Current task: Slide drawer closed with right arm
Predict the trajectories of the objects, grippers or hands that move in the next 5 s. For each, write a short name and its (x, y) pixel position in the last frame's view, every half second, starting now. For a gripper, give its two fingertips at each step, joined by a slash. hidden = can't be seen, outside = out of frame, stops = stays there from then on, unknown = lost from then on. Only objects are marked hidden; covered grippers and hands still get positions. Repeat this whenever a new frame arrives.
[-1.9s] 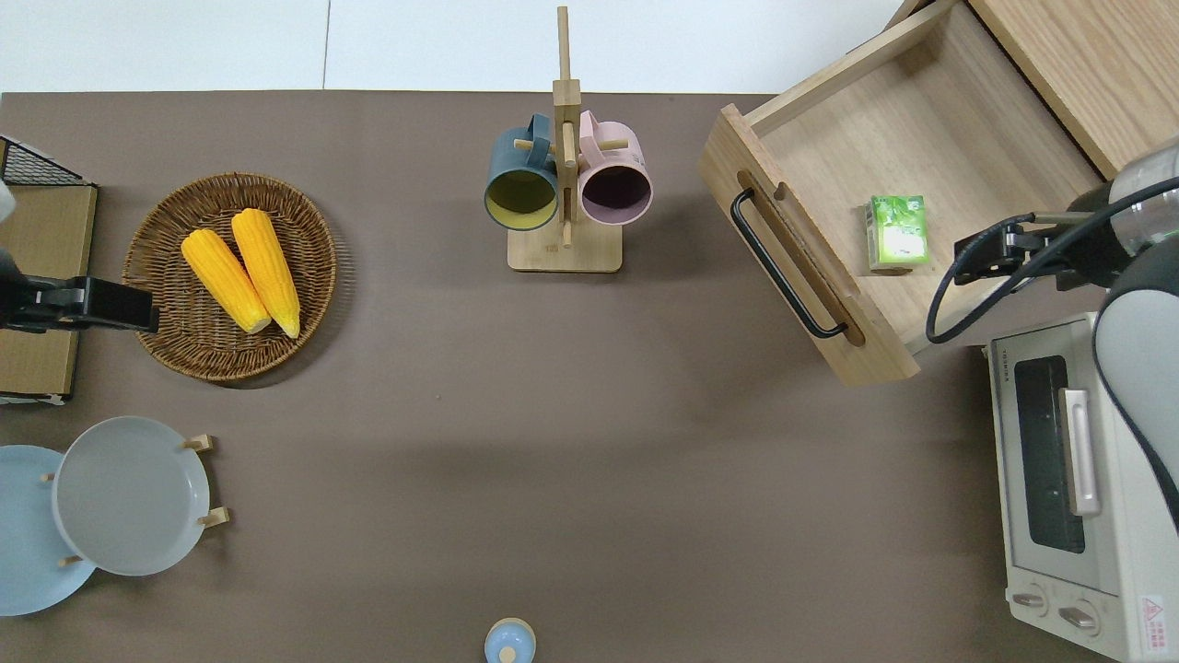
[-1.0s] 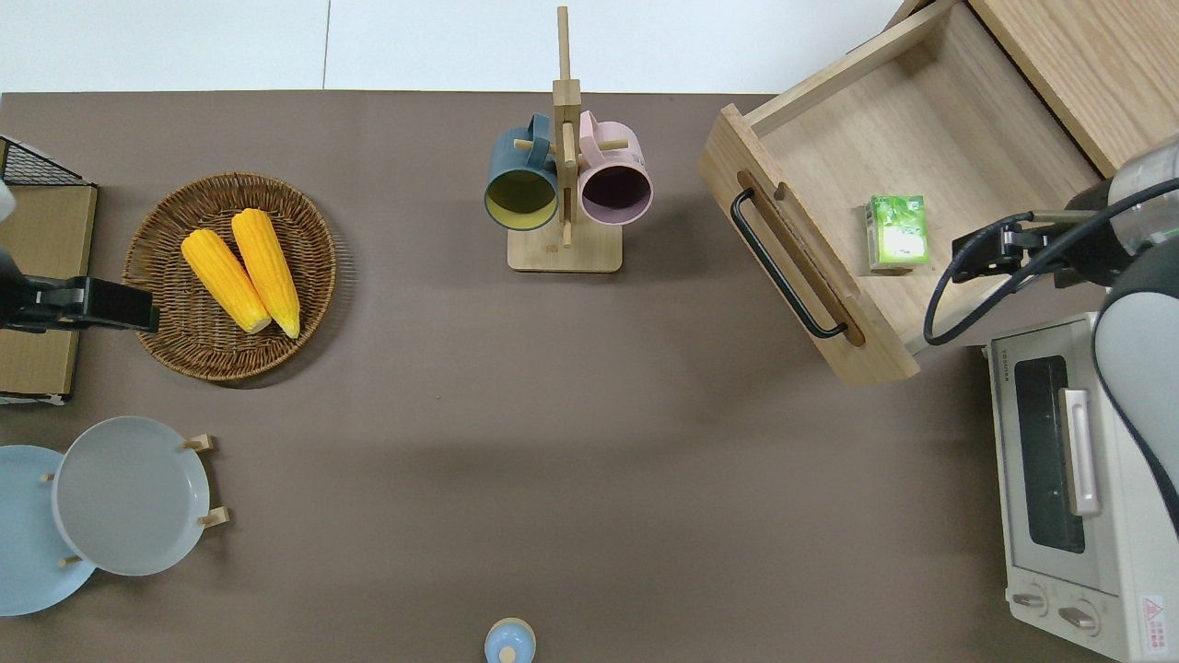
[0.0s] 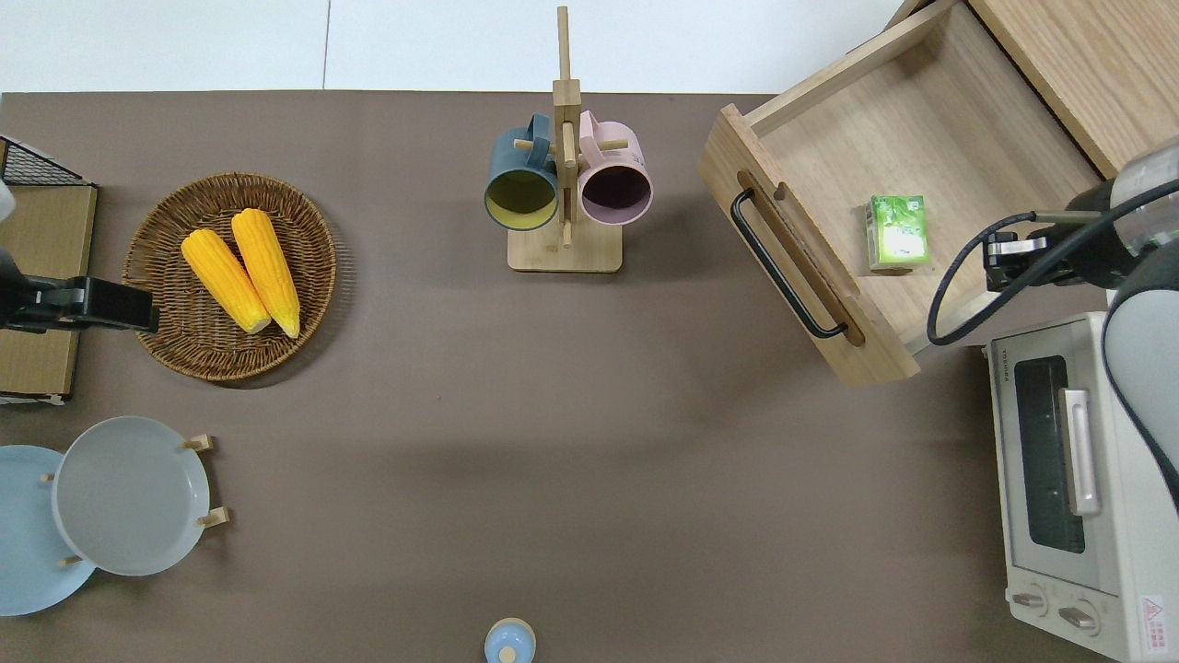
wooden drawer with black handle: (908, 192) (908, 192) (908, 192) (908, 192) (908, 192) (908, 192) (908, 192) (910, 190) (913, 188) (921, 183) (950, 166)
right gripper: (986, 254)/(987, 280) (1015, 271)/(1017, 297) (1023, 294)/(1026, 320) (931, 287)/(935, 315) (785, 263)/(794, 287) (746, 264)/(758, 286) (742, 261)/(755, 280) (749, 255)/(762, 273) (763, 247)/(776, 266) (781, 237)/(794, 256) (815, 218)/(828, 236)

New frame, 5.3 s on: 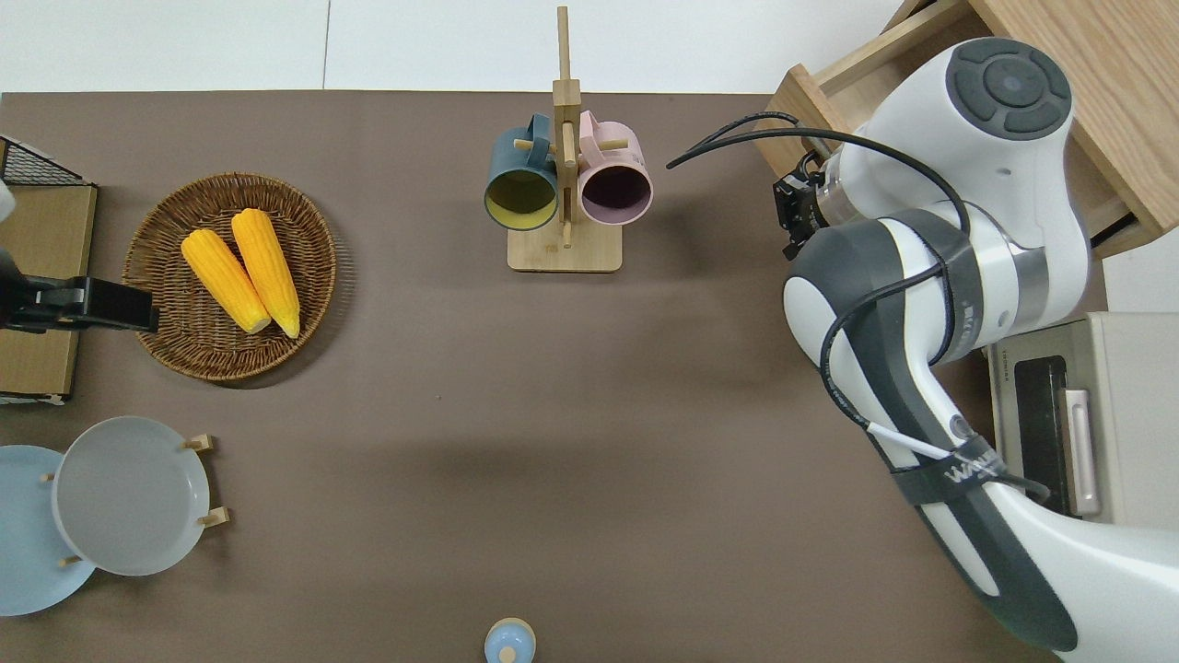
wooden drawer with black handle: (969, 155) (1009, 129) (1045, 107) (1066, 94) (1087, 82) stops
right gripper: (838, 204)/(851, 223) (893, 179)/(906, 198) (943, 163)/(956, 181) (971, 153)/(984, 172) (1003, 149)/(1016, 167) (1006, 151)/(1019, 169) (969, 168)/(982, 187) (932, 186)/(945, 204) (918, 212)/(930, 232) (971, 263)/(978, 286) (1009, 300)/(1013, 326)

